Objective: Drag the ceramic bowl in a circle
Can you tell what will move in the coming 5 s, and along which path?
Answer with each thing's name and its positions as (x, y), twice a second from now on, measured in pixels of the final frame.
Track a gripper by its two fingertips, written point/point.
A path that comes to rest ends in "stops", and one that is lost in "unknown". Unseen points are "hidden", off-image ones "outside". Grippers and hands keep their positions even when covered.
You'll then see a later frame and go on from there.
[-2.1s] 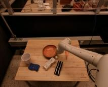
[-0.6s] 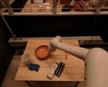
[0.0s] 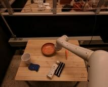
orange ceramic bowl: (48, 49) (55, 51) (50, 55) (44, 56) (43, 51) (48, 50) (53, 51) (50, 54) (43, 56) (42, 51) (46, 49)
robot's right gripper: (56, 51)/(55, 51) (63, 55)/(61, 54) (60, 57)/(58, 57) (53, 57)/(51, 57) (51, 52)/(49, 52) (56, 50)/(55, 50) (62, 54)/(61, 53) (59, 57)/(57, 56) (51, 57)/(50, 57) (50, 51)/(48, 51) (54, 50)/(52, 50)

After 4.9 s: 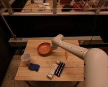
orange ceramic bowl: (44, 49) (49, 51) (46, 56) (42, 55) (45, 50) (50, 51) (51, 55) (46, 54) (42, 53) (46, 51) (51, 52)
robot's right gripper: (53, 50)/(51, 49) (57, 53)/(56, 53) (54, 58)/(53, 57) (51, 55)/(49, 54) (52, 50)/(51, 50) (58, 53)/(57, 52) (59, 57)/(58, 56) (53, 58)/(52, 58) (50, 53)/(49, 53) (54, 51)/(52, 51) (61, 54)/(59, 53)

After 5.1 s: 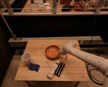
orange ceramic bowl: (52, 52) (48, 54) (44, 52) (45, 50) (47, 53) (49, 55) (46, 57) (43, 55) (45, 50) (50, 51) (50, 56)
robot's right gripper: (61, 54)/(59, 54) (56, 57)/(55, 56) (52, 53)/(51, 52) (54, 49)/(53, 49) (60, 52)/(59, 51) (60, 58)/(59, 57) (55, 59)/(53, 58) (50, 55)/(49, 54) (53, 51)/(52, 51) (59, 54)/(57, 53) (59, 60)/(58, 59)

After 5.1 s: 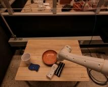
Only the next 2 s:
orange ceramic bowl: (50, 57) (43, 57) (42, 52) (48, 51) (50, 54)
robot's right gripper: (59, 60)/(57, 60) (52, 58)/(50, 57) (51, 53)/(49, 52) (56, 53)/(55, 52) (58, 57)/(57, 57)

